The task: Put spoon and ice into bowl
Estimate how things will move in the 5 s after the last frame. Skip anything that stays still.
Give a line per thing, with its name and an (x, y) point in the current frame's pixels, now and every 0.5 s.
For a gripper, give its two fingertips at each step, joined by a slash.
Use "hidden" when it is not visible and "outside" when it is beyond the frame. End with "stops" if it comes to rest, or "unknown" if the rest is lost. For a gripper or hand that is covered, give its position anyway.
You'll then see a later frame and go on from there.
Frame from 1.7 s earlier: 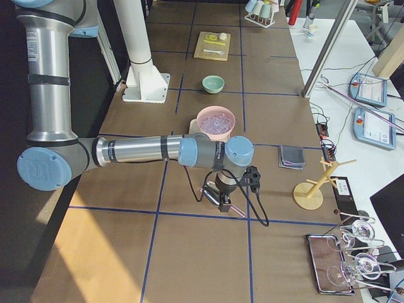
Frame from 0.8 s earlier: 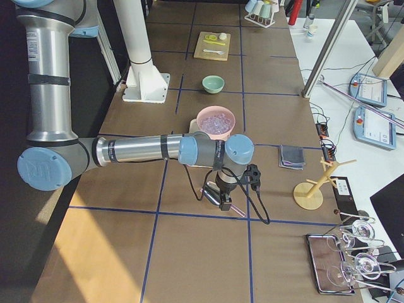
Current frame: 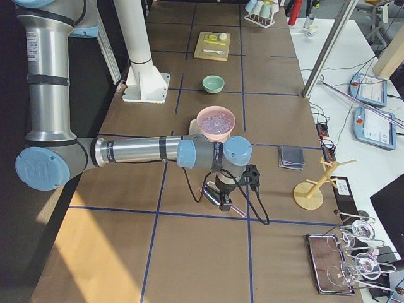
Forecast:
robot's left gripper: (218, 2)/(217, 6) (220, 25)/(218, 29) (216, 43)/(213, 49) (214, 46)/(212, 51) (213, 47)/(210, 53) (211, 49)/(209, 54) (211, 50)/(209, 55) (211, 50)/(209, 55) (211, 52)/(210, 54) stops
robot's right gripper: (220, 186)/(222, 207) (219, 182)/(223, 203) (219, 180)/(223, 201) stops

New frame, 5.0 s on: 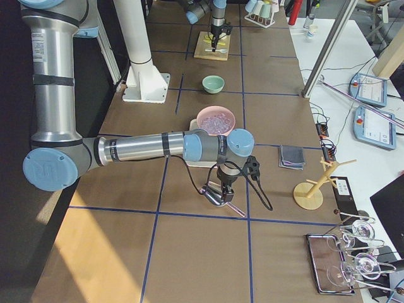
white spoon: (217, 51) (216, 60) (215, 68) (212, 74) (210, 80) (207, 82) (206, 82) hidden hidden hidden (206, 82)
robot's left gripper: (213, 51)/(213, 52) (214, 59)/(214, 61) (209, 72)/(209, 73) (207, 77)/(207, 78) (207, 77)/(207, 79) (211, 71)/(210, 76) (221, 53)/(221, 57) (221, 38)/(221, 42) (220, 31)/(220, 36) stops
robot's right gripper: (219, 178)/(223, 198) (219, 176)/(224, 196) (219, 176)/(223, 196) (219, 174)/(223, 194) (219, 174)/(223, 194) (219, 165)/(224, 184) (223, 122)/(226, 139) (220, 106)/(222, 119) (219, 107)/(221, 120) (219, 113)/(221, 125) (217, 117)/(218, 127)

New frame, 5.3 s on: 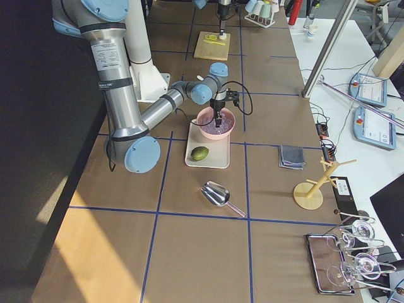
clear ice cube: (218, 126) (217, 124) (213, 108) (210, 92) (210, 87) (210, 84) (211, 84) hidden hidden hidden hidden
robot's left gripper: (220, 31)/(220, 36) (220, 30)/(220, 36) (220, 30)/(220, 35) (218, 28)/(218, 33) (217, 28)/(218, 33) (217, 28)/(218, 33) (218, 28)/(218, 33) (218, 28)/(219, 33) (217, 27)/(216, 32) (218, 16)/(216, 21) (221, 6)/(219, 10)
robot's right gripper: (216, 118)/(217, 127) (216, 121)/(216, 124) (214, 107)/(215, 110) (208, 87)/(208, 90) (209, 81)/(209, 84) (210, 81)/(210, 84) (212, 81)/(212, 84) (214, 76)/(214, 85) (226, 79)/(224, 92) (236, 102)/(236, 117) (235, 130)/(239, 147)

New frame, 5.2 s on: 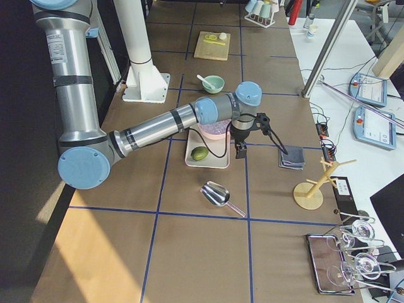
robot's left gripper: (223, 3)/(220, 7) outside/(224, 0) outside outside/(224, 0) outside/(223, 0) outside/(219, 1) outside/(218, 2) outside/(218, 1) outside/(218, 0) outside/(217, 1) outside/(216, 2)
robot's right gripper: (233, 140)/(237, 158) (220, 165)/(226, 185) (215, 182)/(221, 203) (219, 183)/(225, 203) (217, 184)/(223, 205) (216, 185)/(222, 205) (213, 186)/(218, 207) (212, 189)/(216, 210) stops

